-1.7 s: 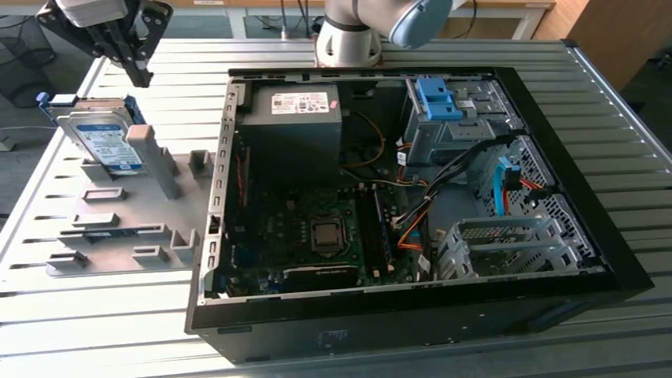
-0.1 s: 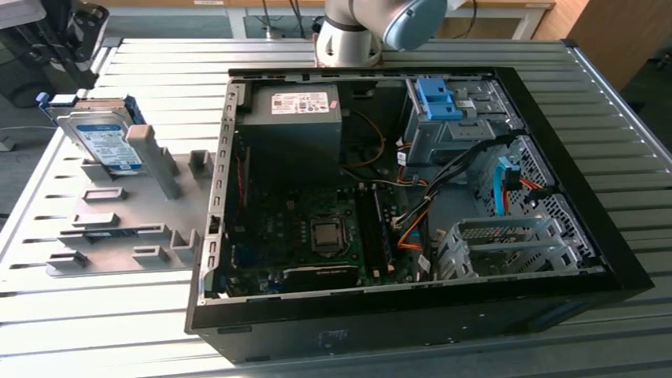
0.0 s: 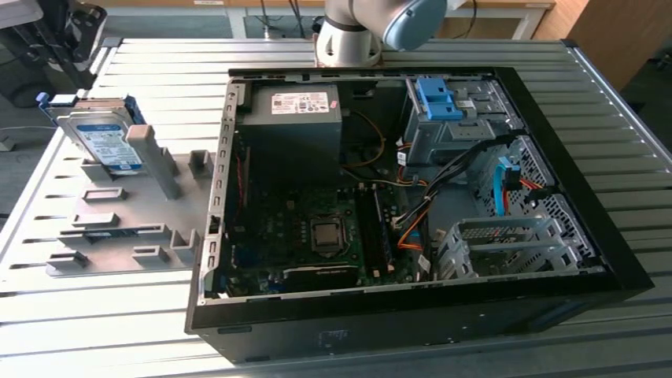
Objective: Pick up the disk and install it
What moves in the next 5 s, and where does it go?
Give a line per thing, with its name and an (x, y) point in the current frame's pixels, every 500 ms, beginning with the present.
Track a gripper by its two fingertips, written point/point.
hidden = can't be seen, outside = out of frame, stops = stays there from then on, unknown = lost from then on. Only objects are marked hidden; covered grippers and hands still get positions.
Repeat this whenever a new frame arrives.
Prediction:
gripper: (89, 88)/(89, 88) (85, 88)/(84, 88) (71, 89)/(70, 89) (60, 91)/(59, 91) (58, 89)/(57, 89) (52, 87)/(52, 87) stops

